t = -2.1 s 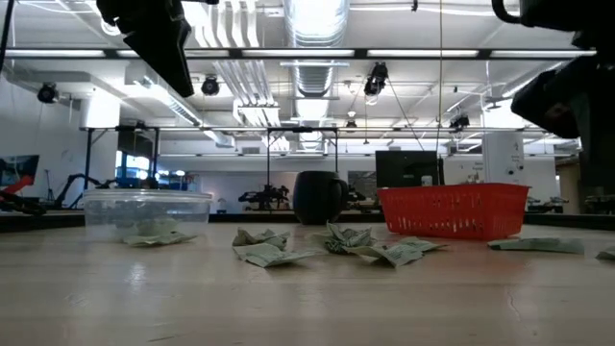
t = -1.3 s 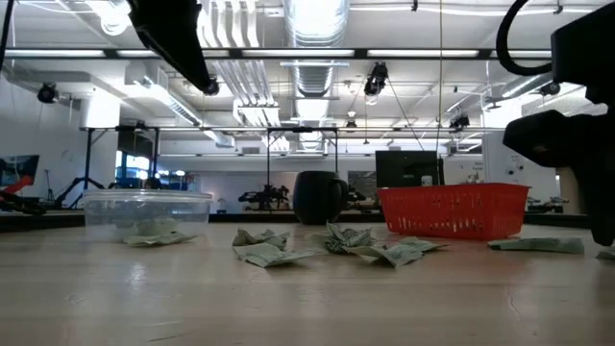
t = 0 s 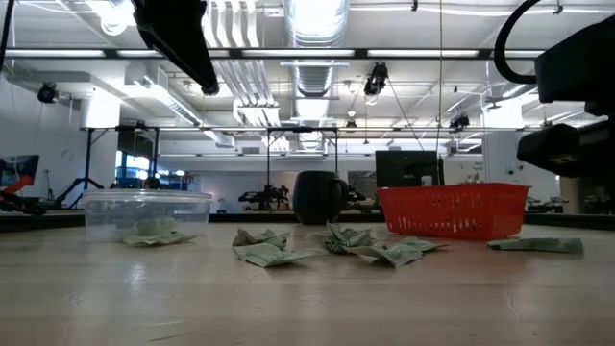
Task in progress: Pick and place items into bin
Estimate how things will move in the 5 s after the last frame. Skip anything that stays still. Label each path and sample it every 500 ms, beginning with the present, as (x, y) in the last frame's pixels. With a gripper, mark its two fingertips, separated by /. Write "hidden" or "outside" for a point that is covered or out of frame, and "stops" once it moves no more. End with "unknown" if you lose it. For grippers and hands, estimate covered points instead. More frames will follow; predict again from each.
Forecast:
green tea packet: hidden (590, 166) (491, 129) (451, 155) hidden hidden hidden hidden hidden hidden hidden
robot's left gripper: (211, 86)/(214, 83) (212, 85)/(215, 83) (216, 83)/(219, 81) (223, 80)/(226, 76) (229, 76)/(233, 71) (233, 87)/(236, 81) (258, 126)/(255, 121) (250, 179)/(238, 180) (247, 212)/(231, 217) (254, 218)/(238, 226) (246, 229)/(228, 238)
robot's right gripper: outside (599, 167)/(587, 168) (482, 125)/(480, 124) (454, 155)/(453, 153) (455, 162)/(453, 157) (465, 142)/(462, 141) (484, 79)/(479, 86) (526, 72)/(518, 81) (559, 94)/(550, 100) stops

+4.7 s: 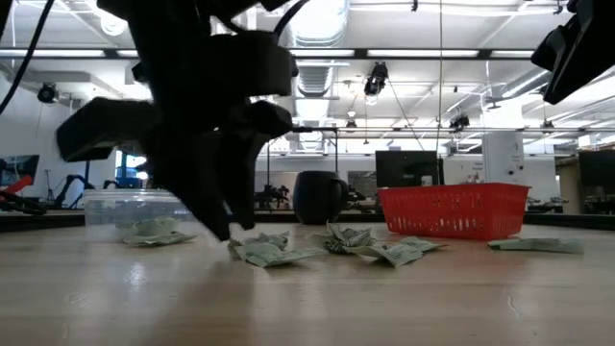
green tea packet: (256, 243) (257, 243) (260, 242) (263, 221) (266, 195) (270, 186) (276, 229) (276, 229) (276, 229) (278, 226) (290, 217)
robot's left gripper: (246, 226)/(228, 235) (246, 231)/(228, 241) (253, 236)/(237, 246) (243, 242)/(242, 242) (257, 193)/(257, 193) (275, 119)/(275, 119) (256, 139)/(255, 139) (278, 195)/(263, 202) (290, 212)/(279, 223) (288, 216)/(287, 217) (293, 176)/(293, 176)
robot's right gripper: (557, 94)/(551, 100) (557, 94)/(550, 99) (556, 93)/(550, 98) (555, 92)/(550, 97) (554, 91)/(549, 96) (548, 90)/(543, 94) (545, 88)/(540, 92) (541, 86)/(536, 90) stops

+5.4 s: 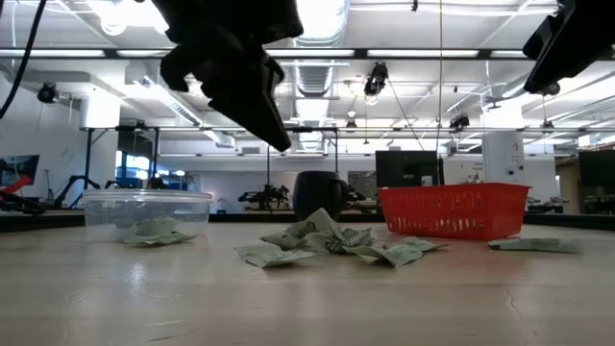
green tea packet: (303, 229) (300, 228) (297, 229) (294, 231) (293, 231) (301, 212) (290, 169) (240, 173) (190, 177) (159, 184) (155, 198)
robot's left gripper: (286, 145)/(285, 145) (305, 194)/(294, 201) (318, 197)/(309, 205) (321, 232)/(310, 241) (316, 233)/(310, 238) (317, 227)/(317, 227) (301, 166)/(301, 166) (224, 152)/(224, 152) (168, 188)/(168, 188) (171, 184)/(168, 186) (193, 146)/(189, 146)
robot's right gripper: (533, 84)/(529, 89) (532, 83)/(527, 87) (527, 81)/(523, 85) (527, 78)/(523, 83) (527, 79)/(523, 84) (527, 80)/(523, 84) (527, 80)/(523, 84) (527, 80)/(523, 85) (526, 79)/(522, 84) (527, 79)/(522, 84) (547, 68)/(536, 79)

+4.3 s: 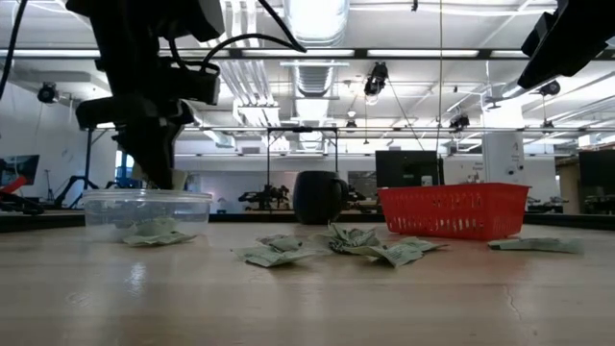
green tea packet: (160, 179) (157, 192) (153, 206) (151, 214) stops
flat green tea packet: (536, 245) (536, 245) (536, 245) (534, 245) (529, 244) (528, 244) (526, 243) (524, 241) (530, 219) (500, 170) (460, 128)
robot's left gripper: (169, 186)/(169, 186) (178, 175)/(173, 178) (213, 85)/(211, 78) (219, 24)/(216, 10) (217, 27)/(214, 13) (217, 30)/(213, 16) (219, 30)/(215, 16) (219, 30)/(216, 16) (219, 30)/(216, 16) (221, 31)/(218, 18) (232, 16)/(230, 1)
robot's right gripper: (526, 79)/(522, 84) (530, 77)/(524, 83) (559, 126)/(543, 136) (569, 226)/(550, 225) (549, 227)/(538, 227) (542, 232)/(533, 228) (544, 251)/(537, 248) (546, 253)/(543, 251) (552, 226)/(551, 226) (525, 178)/(524, 178) (468, 134)/(468, 134)

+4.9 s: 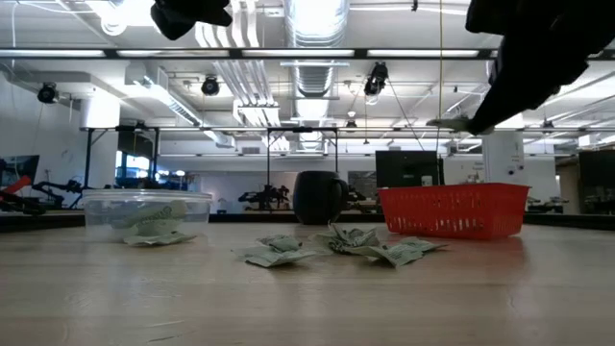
flat green tea packet: (460, 125) (458, 138) (456, 151) hidden hidden hidden hidden hidden hidden hidden hidden
crumpled green tea packet: (281, 243) (281, 243) (281, 243) (281, 243) (281, 243) (281, 243) (281, 243) (281, 243) (286, 241) (283, 240) (279, 224)
robot's left gripper: (230, 19)/(227, 4) (245, 23)/(244, 8) (260, 63)/(260, 50) (261, 69)/(261, 57) (255, 120)/(244, 115) (268, 181)/(252, 186) (287, 203)/(267, 211) (287, 223)/(267, 233) (294, 236)/(275, 244) (282, 240)/(270, 244) (277, 228)/(277, 228)
robot's right gripper: (471, 131)/(470, 132) (459, 155)/(459, 155) (463, 161)/(463, 161) (462, 162)/(464, 160) (466, 136)/(464, 140) (507, 110)/(496, 122) (551, 95)/(537, 112) (548, 97)/(535, 113) (540, 100)/(530, 113) (537, 101)/(527, 113) (535, 103)/(527, 114)

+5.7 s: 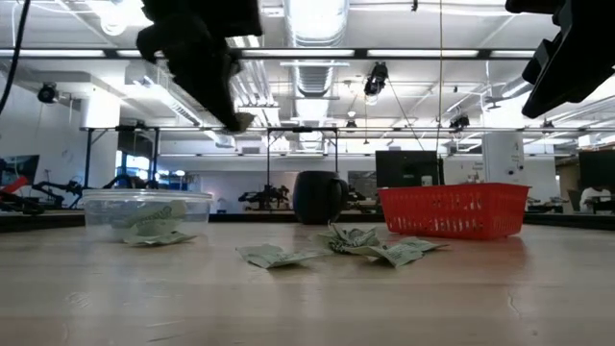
crumpled green tea packet: (238, 123) (209, 155) (181, 188) (152, 220) stops
green tea packet: (413, 246) (413, 246) (413, 246) (413, 246) (413, 246) (413, 246) (413, 246) (412, 246) (412, 244) (411, 235) (409, 222)
robot's left gripper: (236, 127)/(236, 127) (171, 146)/(171, 146) (161, 159)/(161, 160) (155, 161)/(155, 162) (147, 159)/(146, 160) (149, 156)/(149, 156) (159, 154)/(161, 153) stops
robot's right gripper: (534, 105)/(528, 113) (522, 104)/(517, 111) (519, 104)/(514, 110) (472, 83)/(463, 92) (441, 143)/(423, 150) (432, 196)/(405, 198) (428, 212)/(398, 212) (429, 253)/(401, 248) (430, 257)/(415, 253) (421, 234)/(418, 234) (409, 211)/(409, 211)

